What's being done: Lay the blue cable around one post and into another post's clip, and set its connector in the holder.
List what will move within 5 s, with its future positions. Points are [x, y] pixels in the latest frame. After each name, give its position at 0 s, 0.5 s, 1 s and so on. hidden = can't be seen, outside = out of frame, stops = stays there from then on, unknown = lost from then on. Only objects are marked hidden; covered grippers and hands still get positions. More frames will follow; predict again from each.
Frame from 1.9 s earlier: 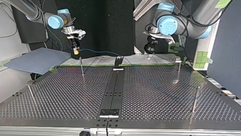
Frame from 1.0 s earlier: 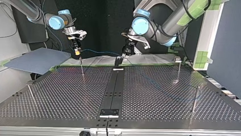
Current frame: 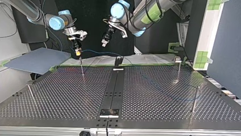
blue cable: [149, 79] [149, 79] [149, 79] [149, 79] [149, 79] [149, 79] [149, 79] [149, 79] [149, 79] [147, 78] [144, 76]
robot's left gripper: [104, 44] [90, 37] [100, 43] [99, 46] [100, 50] [100, 51] [99, 54] [100, 54] [99, 54] [97, 53] [92, 49]

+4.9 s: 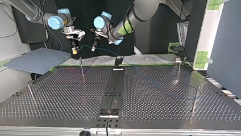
blue cable: [145, 76] [142, 74] [142, 74] [141, 74] [141, 74] [141, 74] [142, 75] [142, 75] [143, 76] stops
robot's left gripper: [93, 50] [89, 50] [85, 52] [84, 53] [85, 53] [85, 53] [86, 53] [86, 55] [86, 55] [88, 55] [90, 59]
robot's right gripper: [76, 51] [73, 50] [73, 50] [70, 51] [67, 50] [67, 50] [68, 51] [65, 53] [69, 53] stops

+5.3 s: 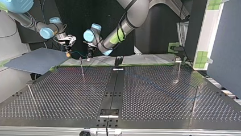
robot's left gripper: [88, 60] [89, 60] [90, 60] [91, 60] [91, 59] [93, 60] [90, 62] stops
robot's right gripper: [69, 53] [68, 54] [67, 57] [66, 59] [66, 60] [67, 60] [65, 61] [65, 62] [63, 62] [64, 62] [60, 60]

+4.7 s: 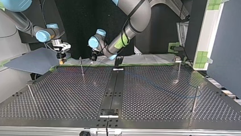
robot's left gripper: [92, 63] [89, 60] [86, 63] [87, 62] [85, 58] [84, 56] [84, 55] [84, 55] [85, 56] [84, 60] [88, 65]

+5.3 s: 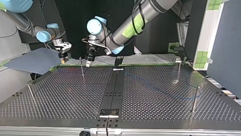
robot's left gripper: [88, 65] [91, 63] [96, 61] [103, 58] [111, 54] [119, 45] [127, 39] [136, 35] [141, 29] stops
robot's right gripper: [65, 61] [65, 61] [66, 61] [66, 61] [67, 61] [67, 61] [68, 61] [67, 63] [65, 66] [63, 71] [57, 77]

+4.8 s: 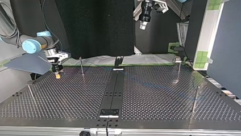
blue cable: [137, 78] [134, 76] [131, 75] [129, 75] [127, 74] [125, 73] [124, 72] [123, 71] stops
robot's left gripper: [142, 28] [142, 29] [143, 29] [144, 30] [144, 31] [145, 31] stops
robot's right gripper: [60, 75] [53, 78] [48, 77] [44, 77] [40, 78] [35, 78] [35, 77] [30, 77] [31, 77] [30, 79] [31, 80]

